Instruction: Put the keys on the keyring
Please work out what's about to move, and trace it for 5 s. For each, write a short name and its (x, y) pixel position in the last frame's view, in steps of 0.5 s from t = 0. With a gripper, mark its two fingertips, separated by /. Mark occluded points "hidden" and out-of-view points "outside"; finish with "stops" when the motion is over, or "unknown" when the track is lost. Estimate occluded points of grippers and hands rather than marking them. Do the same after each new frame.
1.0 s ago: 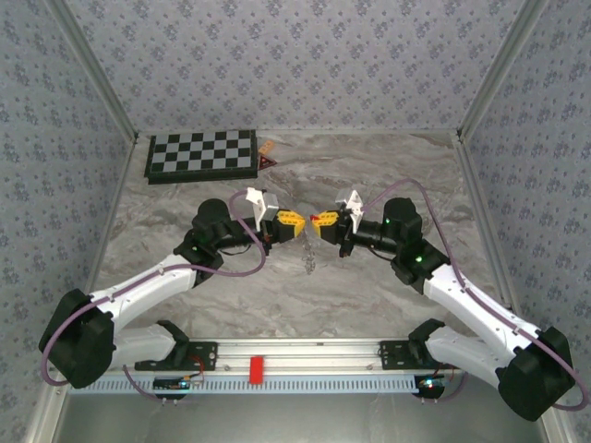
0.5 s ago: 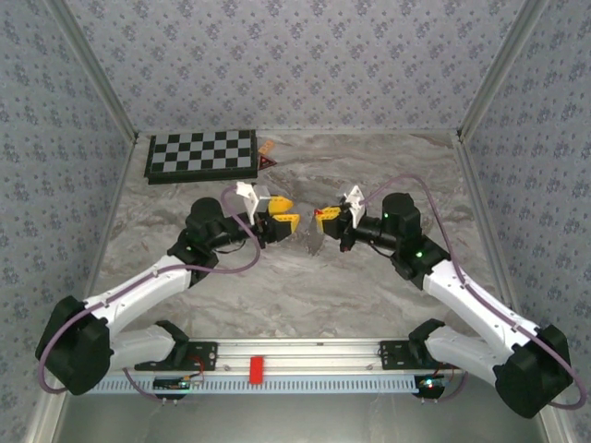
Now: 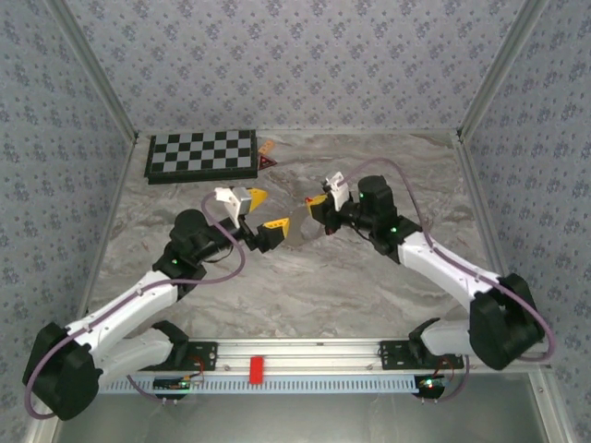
metal keyring plate with red tag: (308, 223) (308, 213) (307, 203) (309, 202) (316, 215) (323, 224) stops
robot's left gripper: (267, 195)/(287, 218) (255, 201)/(277, 223) (250, 204)/(274, 225) (250, 204)/(273, 225) (250, 204)/(274, 224) (250, 204)/(274, 224) (250, 205)/(274, 225) (244, 203)/(270, 219) (215, 208)/(248, 209) (167, 208)/(201, 200) (153, 222)/(185, 215)
robot's right gripper: (308, 204)/(308, 204) (304, 160)/(304, 160) (310, 179)/(310, 179) (319, 205)/(319, 205) (327, 233)/(327, 233) (332, 251)/(332, 251) (331, 261)/(337, 260) (342, 244)/(355, 242) (376, 219)/(409, 222) (392, 208)/(428, 211) (401, 215)/(434, 220)

